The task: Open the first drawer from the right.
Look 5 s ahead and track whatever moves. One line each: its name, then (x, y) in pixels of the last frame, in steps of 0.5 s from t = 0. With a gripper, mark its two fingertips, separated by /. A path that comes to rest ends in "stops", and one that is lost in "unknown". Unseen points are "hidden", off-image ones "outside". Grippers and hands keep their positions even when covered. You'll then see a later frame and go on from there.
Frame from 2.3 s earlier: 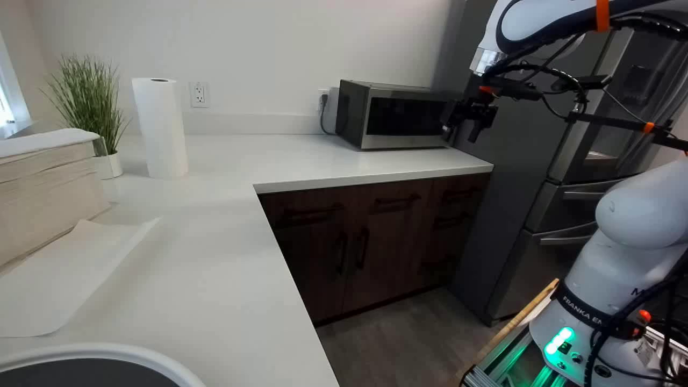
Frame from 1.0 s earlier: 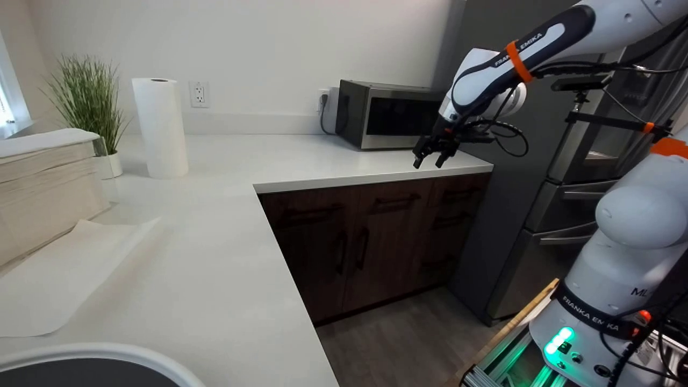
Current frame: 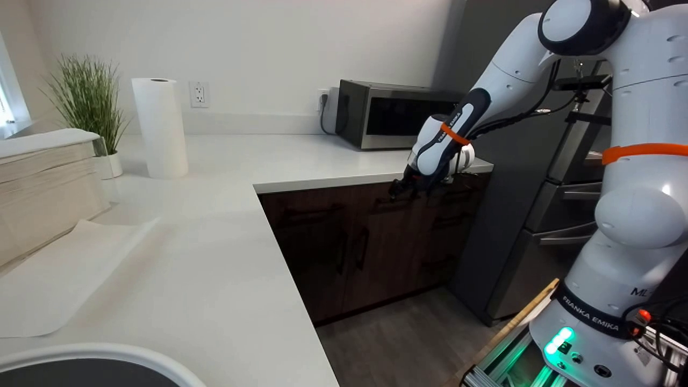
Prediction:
dark wooden cabinet door: (383, 258) (383, 258) (383, 258) (383, 258) (383, 258) (383, 258) (383, 258) (384, 260) (390, 266) stops
gripper: (411, 197)/(393, 201) (409, 205)/(391, 209) (398, 217)/(381, 220) (382, 222)/(365, 226) (377, 224)/(361, 228) (373, 227)/(365, 229) (369, 230)/(366, 230) (370, 231)/(368, 232) (383, 241)/(381, 242) (415, 248)/(412, 253) (427, 222)/(424, 235)

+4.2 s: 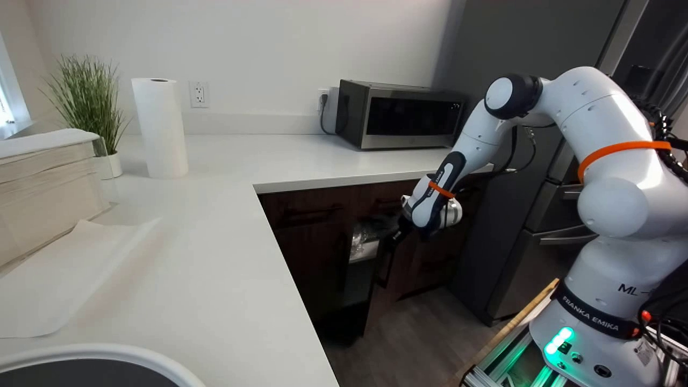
dark wooden cabinet door: (392, 269) (394, 269) (395, 270) (396, 270) (396, 270) (396, 270) (397, 270) (403, 273) (415, 276) (431, 277) (441, 274)
gripper: (394, 246)/(392, 248) (426, 242)/(424, 251) (416, 214)/(410, 226) (395, 213)/(389, 218) (389, 227)/(389, 228) (387, 233)/(387, 233) (390, 236)/(390, 236) (404, 240)/(404, 240) (423, 243)/(423, 243) (453, 246)/(453, 246) (463, 246)/(463, 246)

